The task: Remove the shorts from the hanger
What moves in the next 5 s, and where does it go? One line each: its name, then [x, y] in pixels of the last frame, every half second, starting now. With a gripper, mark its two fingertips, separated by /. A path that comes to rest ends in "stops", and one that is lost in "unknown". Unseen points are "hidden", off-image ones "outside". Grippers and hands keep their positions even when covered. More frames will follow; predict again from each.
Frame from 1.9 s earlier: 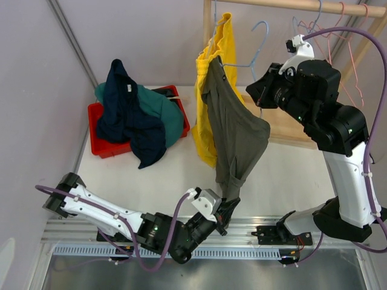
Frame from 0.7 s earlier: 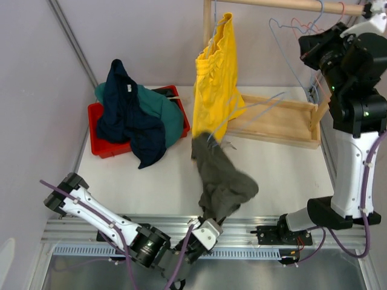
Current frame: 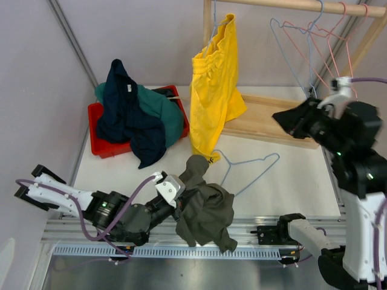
olive green shorts: [205, 205] [126, 144] [127, 127] [128, 110] [109, 113] [115, 119] [120, 121] stops
light blue wire hanger: [239, 175] [239, 175] [239, 175] [238, 175] [238, 175] [238, 175] [238, 175] [238, 175] [238, 175] [232, 173] [224, 173]
robot's left gripper: [196, 186]/[196, 186] [93, 92]/[93, 92] [115, 89]/[115, 89] [114, 54]/[114, 54] [117, 78]/[117, 78] [117, 93]/[138, 88] [110, 99]/[133, 94] [118, 120]/[140, 118] [121, 130]/[142, 130] [124, 134]/[144, 134] [124, 135]/[145, 135]
robot's right gripper: [274, 114]/[277, 115] [258, 134]/[274, 136] [249, 129]/[266, 131] [250, 132]/[267, 132] [248, 133]/[265, 134] [231, 154]/[248, 152] [224, 166]/[243, 167] [217, 163]/[235, 164] [214, 166]/[231, 168] [219, 165]/[225, 167] [210, 161]/[210, 161]

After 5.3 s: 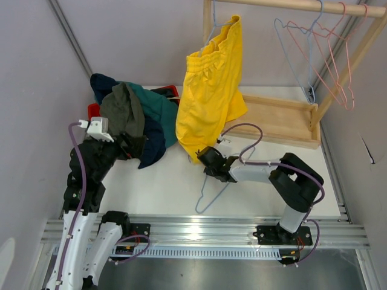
light blue wire hanger: [221, 175] [228, 192] [222, 196] [221, 196] [221, 196] [224, 194] [229, 188] [228, 192] [230, 201] [232, 203] [239, 199]
robot's left gripper: [125, 136]/[145, 136] [133, 138]/[151, 139] [168, 158]/[174, 172] [189, 191]/[203, 199] [189, 217]/[206, 226] [210, 218]/[224, 224] [216, 218]/[216, 218] [213, 217]/[213, 217] [189, 226]/[189, 226] [190, 227]/[190, 227] [189, 224]/[189, 224]
robot's right gripper: [210, 169]/[210, 169] [225, 186]/[225, 186] [225, 173]/[225, 173] [215, 177]/[236, 180] [227, 180]/[247, 184] [236, 182]/[257, 187] [240, 182]/[260, 187] [231, 171]/[253, 169] [217, 174]/[235, 158] [216, 193]/[226, 173] [211, 193]/[211, 192]

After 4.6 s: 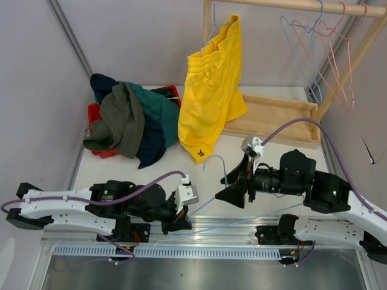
light blue wire hanger: [235, 204] [241, 197] [254, 177] [285, 104] [285, 63] [286, 51] [292, 48] [293, 48] [292, 48] [298, 49] [303, 50]
robot's left gripper: [192, 226]/[192, 226] [188, 222]/[188, 222] [171, 181]/[186, 201] [160, 173]/[176, 191] [165, 175]/[181, 193] [167, 176]/[184, 194] [168, 176]/[184, 194] [168, 176]/[185, 193] [167, 176]/[185, 193] [165, 173]/[183, 189] [165, 175]/[182, 190]
robot's right gripper: [214, 195]/[219, 181] [211, 193]/[211, 192] [234, 149]/[235, 149] [289, 71]/[290, 71] [276, 38]/[277, 38] [285, 21]/[285, 21] [295, 24]/[296, 24] [284, 31]/[308, 40] [295, 36]/[322, 47] [210, 46]/[235, 47] [197, 50]/[221, 52]

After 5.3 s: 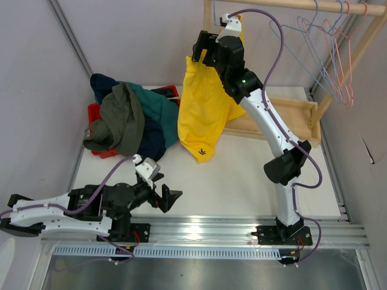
light blue wire hanger: [305, 51] [295, 50] [300, 49] [299, 48] [298, 46] [298, 46] [296, 46] [294, 48] stops
yellow shorts: [211, 92] [217, 84] [223, 85] [227, 98] [222, 98] [229, 102] [208, 112] [202, 115] [146, 94] [147, 111] [145, 112]
light blue wire hanger: [215, 33] [217, 30] [222, 33] [221, 47] [228, 51] [235, 55] [235, 68] [243, 108] [256, 110] [270, 92] [281, 54]
robot's left gripper: [164, 175]/[182, 191] [165, 175]/[182, 191] [174, 176]/[191, 193] [214, 133]/[235, 154] [226, 127]/[240, 140] [230, 145]/[230, 145] [210, 166]/[210, 166] [176, 71]/[176, 71] [105, 34]/[105, 34] [108, 73]/[129, 68] [90, 77]/[116, 69]
robot's right gripper: [194, 48]/[216, 50] [205, 52]/[205, 52] [220, 39]/[220, 39] [211, 73]/[211, 73] [220, 76]/[220, 76] [224, 79]/[224, 79] [237, 71]/[237, 71] [247, 118]/[247, 118] [256, 121]/[256, 121] [268, 100]/[268, 100] [276, 56]/[277, 56]

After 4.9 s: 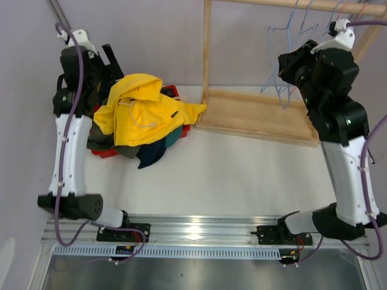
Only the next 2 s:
light blue wire hanger: [283, 56] [270, 49] [268, 48] stops
robot's left gripper: [94, 73]/[118, 66] [99, 92]/[123, 87] [103, 93]/[127, 89] [104, 97]/[129, 94] [97, 115]/[123, 113]
robot's right gripper: [281, 57]/[282, 57] [265, 45]/[265, 45] [266, 54]/[266, 55] [282, 55]/[303, 67] [314, 119]/[339, 125]

